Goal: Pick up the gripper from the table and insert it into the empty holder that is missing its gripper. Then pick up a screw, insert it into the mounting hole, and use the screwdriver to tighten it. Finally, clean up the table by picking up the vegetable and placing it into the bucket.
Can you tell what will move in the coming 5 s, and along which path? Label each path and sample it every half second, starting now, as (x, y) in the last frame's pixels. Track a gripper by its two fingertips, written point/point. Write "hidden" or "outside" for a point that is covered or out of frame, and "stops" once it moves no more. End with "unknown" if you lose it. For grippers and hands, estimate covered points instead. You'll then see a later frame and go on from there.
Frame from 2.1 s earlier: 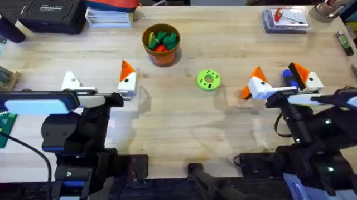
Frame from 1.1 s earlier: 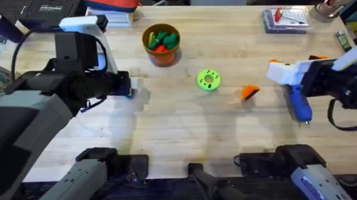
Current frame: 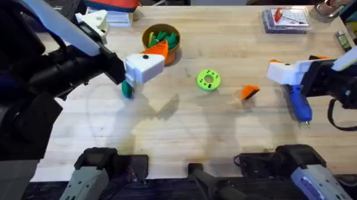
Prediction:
left gripper: (105, 11)/(167, 40) (118, 36)/(176, 69) (125, 51)/(178, 82) (131, 65)/(179, 92) (137, 72)/(181, 100) (143, 75)/(184, 107) (150, 80)/(187, 116) (154, 83)/(189, 122) stops
right gripper: (271, 61)/(310, 56) (271, 61)/(310, 56) (271, 61)/(310, 56) (271, 61)/(310, 56) (271, 61)/(310, 56) (271, 61)/(310, 56) (271, 61)/(310, 56) (267, 69)/(304, 65) (259, 82)/(290, 81) (249, 87)/(276, 87) (243, 91)/(264, 92)

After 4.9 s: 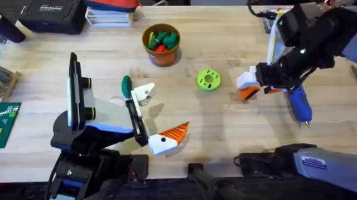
orange gripper finger: (250, 92) (249, 93) (254, 89) (220, 80) (191, 90) (180, 94) (172, 95) (166, 92) (161, 91) (153, 89) (150, 89)
left gripper: (154, 83)/(189, 122) (154, 83)/(189, 122) (154, 83)/(189, 122) (154, 83)/(189, 122) (154, 83)/(189, 122) (154, 83)/(189, 122) (154, 83)/(189, 122) (153, 82)/(189, 121) (151, 82)/(187, 117) (148, 79)/(186, 113) (147, 79)/(185, 112)
right gripper: (242, 91)/(266, 92) (246, 93)/(258, 94) (251, 90)/(257, 92) (216, 80)/(220, 84) (192, 89)/(197, 94) (183, 92)/(188, 98) (175, 92)/(181, 98) (170, 89)/(175, 96) (165, 88)/(170, 95) (157, 87)/(163, 94) (152, 85)/(158, 92)

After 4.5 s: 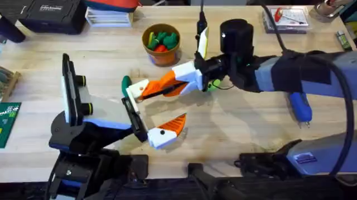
small black screw: (210, 86) (210, 86) (210, 86) (210, 86) (210, 86) (210, 86) (210, 86) hidden hidden hidden (213, 74)
left gripper: (148, 79)/(186, 113) (147, 79)/(185, 112) (148, 79)/(186, 112) (153, 82)/(187, 114) (173, 90)/(189, 120) stops
right gripper: (157, 87)/(163, 94) (152, 85)/(158, 92) (150, 84)/(156, 91) (148, 82)/(156, 90) (150, 73)/(164, 85) (161, 57)/(173, 72) (182, 73)/(195, 78) (194, 79)/(203, 81) (202, 83)/(208, 85) (208, 82)/(211, 83) (210, 74)/(214, 75)

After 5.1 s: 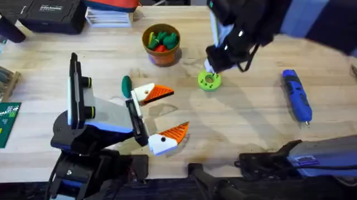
orange gripper finger: (157, 94) (157, 94) (157, 94) (157, 94) (157, 94) (157, 94) (158, 94) (158, 94) (158, 94) (162, 103) (165, 109)
small black screw: (213, 74) (184, 77) (154, 79) (149, 89) (147, 92) (147, 92) (147, 92) (147, 92) (147, 92) (150, 102) (152, 108)
left gripper: (174, 92)/(189, 122) (174, 92)/(189, 122) (175, 92)/(189, 122) (175, 92)/(189, 123) (175, 92)/(189, 123) (175, 93)/(189, 123) (175, 93)/(189, 124) (175, 93)/(189, 124) (175, 93)/(189, 124) (179, 102)/(185, 115) (182, 107)/(182, 109)
right gripper: (211, 73)/(214, 74) (182, 75)/(185, 77) (153, 77)/(156, 79) (148, 86)/(151, 89) (145, 90)/(149, 93) (145, 91)/(148, 93) (138, 93)/(153, 92) (158, 86)/(182, 82) (202, 103)/(222, 86) (224, 127)/(238, 97) (237, 117)/(254, 93)

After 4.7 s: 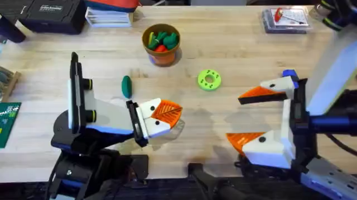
blue electric screwdriver: (297, 97) (297, 97) (297, 97) (297, 97) (297, 97) (297, 97) (296, 94) (290, 78) (284, 61) (260, 47) (163, 44)
right gripper: (226, 134)/(238, 100) (245, 105)/(264, 88) (268, 80)/(292, 77) (285, 79)/(309, 78) (286, 84)/(311, 84) (284, 84)/(302, 85) (282, 80)/(295, 81) (278, 63)/(292, 62) (275, 46)/(289, 43) (252, 31)/(267, 24) (148, 27)/(170, 8)

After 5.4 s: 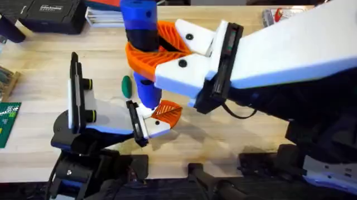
orange gripper finger: (165, 109) (165, 109) (165, 109) (164, 109) (162, 109) (161, 108) (160, 106) (158, 102) (156, 99) (147, 84) (124, 74)
small black screw: (152, 108) (152, 108) (152, 108) (152, 108) (150, 107) (149, 107) (147, 104) (146, 100) (145, 96) (134, 82) (109, 71)
blue electric screwdriver: (144, 53) (141, 55) (141, 56) (139, 54) (129, 42) (191, 28) (217, 37) (230, 51) (242, 65) (243, 69) (243, 69)
left gripper: (182, 107)/(182, 109) (182, 107)/(182, 109) (182, 107)/(182, 109) (181, 107)/(182, 109) (179, 107)/(180, 109) (179, 107)/(179, 108) (177, 104)/(180, 111) (175, 101)/(182, 115) (174, 98)/(183, 119) (165, 81)/(184, 111) (141, 66)/(168, 81)
right gripper: (127, 47)/(141, 26) (124, 50)/(138, 28) (124, 52)/(137, 30) (119, 45)/(136, 26) (99, 8)/(132, 4) (172, 15)/(190, 0) (200, 30)/(212, 15) (211, 45)/(221, 35) (223, 59)/(230, 54) (226, 66)/(230, 58) (225, 66)/(229, 58)

